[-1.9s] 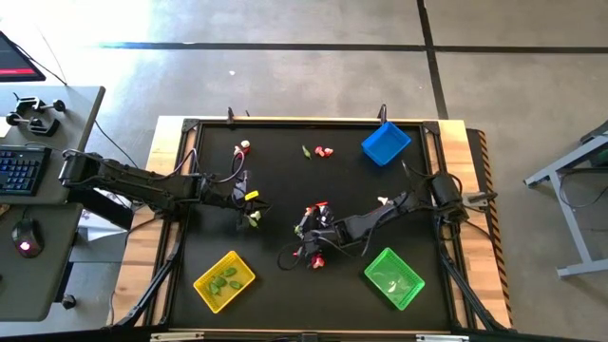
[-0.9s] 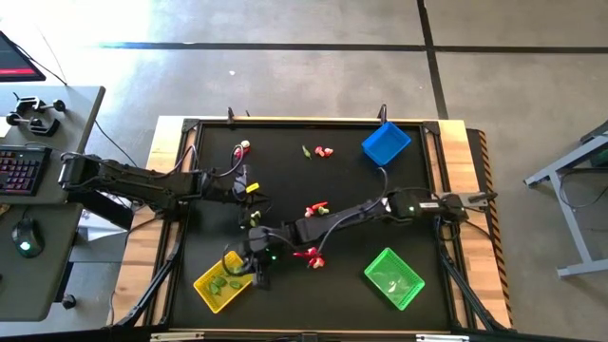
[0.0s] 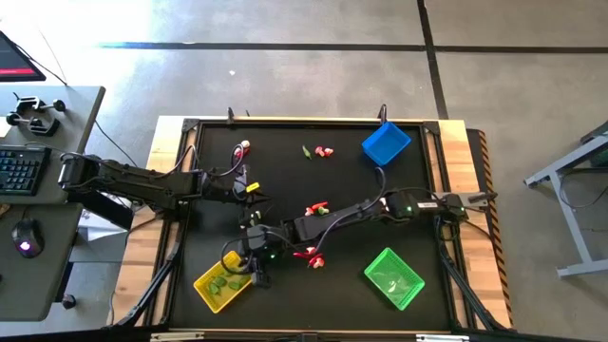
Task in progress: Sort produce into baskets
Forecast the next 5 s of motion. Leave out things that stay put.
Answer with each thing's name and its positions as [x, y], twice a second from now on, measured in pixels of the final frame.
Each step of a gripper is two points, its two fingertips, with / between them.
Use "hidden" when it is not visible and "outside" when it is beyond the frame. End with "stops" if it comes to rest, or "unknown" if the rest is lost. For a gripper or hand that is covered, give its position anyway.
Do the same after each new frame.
green toy mushroom: [323, 211] [323, 211] [323, 211] [323, 211] [323, 211] [323, 211] [323, 211] [322, 217] [321, 225] [348, 249] hidden
right gripper: [238, 268]/[241, 276] [238, 260]/[241, 270] [273, 242]/[275, 251] [307, 225]/[308, 232] [322, 211]/[321, 220] [323, 207]/[322, 216] [323, 207]/[322, 215] [323, 214]/[322, 221] [322, 222]/[321, 228] [351, 247]/[348, 252] [382, 267]/[377, 272]

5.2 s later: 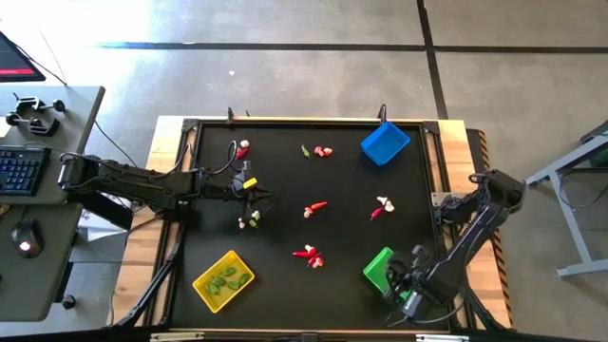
cream toy mushroom: [389, 206] [389, 206] [389, 206] hidden hidden hidden hidden hidden hidden hidden [388, 276]
right gripper: [389, 271]/[385, 276] [386, 266]/[380, 272] [376, 254]/[370, 261] [372, 214]/[369, 223] [380, 201]/[378, 211] [386, 201]/[386, 211] [387, 214]/[386, 221] [389, 242]/[386, 248] [390, 270]/[386, 275] [389, 269]/[383, 276] [368, 244]/[364, 252]

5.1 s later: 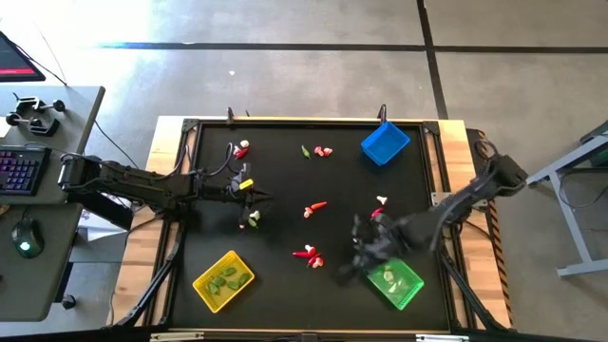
pale green toy mushroom: [256, 216] [256, 216] [256, 216] [265, 211] [275, 207] [316, 228] [348, 256] [366, 264] [373, 267] [376, 272] [378, 275]
left gripper: [274, 196]/[274, 199] [267, 204]/[263, 209] [260, 212]/[253, 219] [269, 208]/[263, 214] [278, 205]/[273, 210] [318, 226]/[314, 230] [349, 253]/[345, 257] [366, 261]/[362, 266] [374, 264]/[370, 269] [378, 270]/[373, 275] [378, 269]/[373, 275]
right gripper: [364, 238]/[360, 247] [349, 215]/[347, 223] [334, 191]/[334, 199] [340, 190]/[340, 199] [345, 189]/[346, 198] [363, 183]/[364, 190] [366, 180]/[367, 187] stops

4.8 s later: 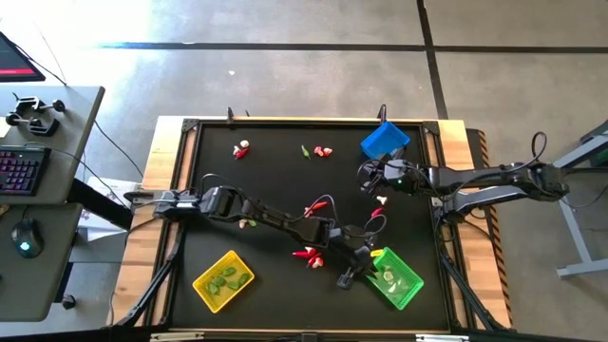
red-capped toy mushroom: [318, 262] [318, 262] [318, 262] [318, 262] [318, 262] [318, 262] [318, 262] [318, 262] [318, 262] [334, 267] [351, 271]
left gripper: [380, 273]/[375, 278] [374, 264]/[369, 269] [369, 254]/[363, 260] [333, 250]/[326, 255] [323, 262]/[314, 267] [323, 261]/[314, 266] [323, 260]/[314, 266] [322, 259]/[314, 265] [321, 260]/[316, 264] [337, 264]/[332, 268] [353, 268]/[349, 272]
right gripper: [367, 175]/[367, 182] [367, 175]/[367, 182] [367, 175]/[367, 182] [367, 175]/[367, 182] [368, 176]/[368, 183] [368, 184]/[369, 192] stops

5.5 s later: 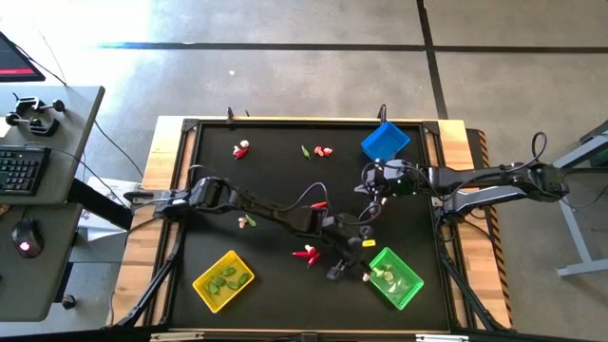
left gripper: [370, 272]/[365, 276] [376, 269]/[371, 274] [379, 270]/[373, 276] [373, 253]/[367, 260] [352, 227]/[347, 234] [320, 202]/[319, 208] [300, 189]/[300, 194] [295, 186]/[295, 191] [293, 190]/[293, 194] stops
right gripper: [368, 189]/[370, 197] [369, 191]/[371, 199] [369, 191]/[371, 199] [367, 188]/[369, 196] [364, 181]/[365, 189] [343, 170]/[344, 178] [330, 160]/[332, 167] [327, 152]/[329, 160] stops

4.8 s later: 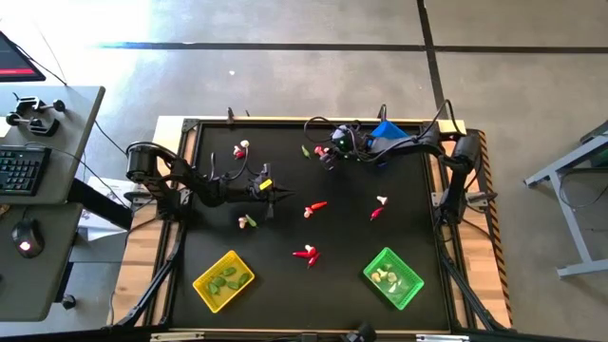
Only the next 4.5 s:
red-capped toy mushroom: [328, 152] [328, 152] [328, 152] [327, 154] [326, 156] [342, 197] [358, 233] hidden hidden [379, 268]
right gripper: [326, 148]/[328, 157] [326, 148]/[328, 157] [327, 148]/[328, 156] [326, 151]/[327, 157] [326, 153]/[326, 159] [342, 194]/[342, 200] [367, 243]/[366, 249] [379, 263]/[378, 269] [379, 260]/[377, 268] [344, 227]/[343, 236]

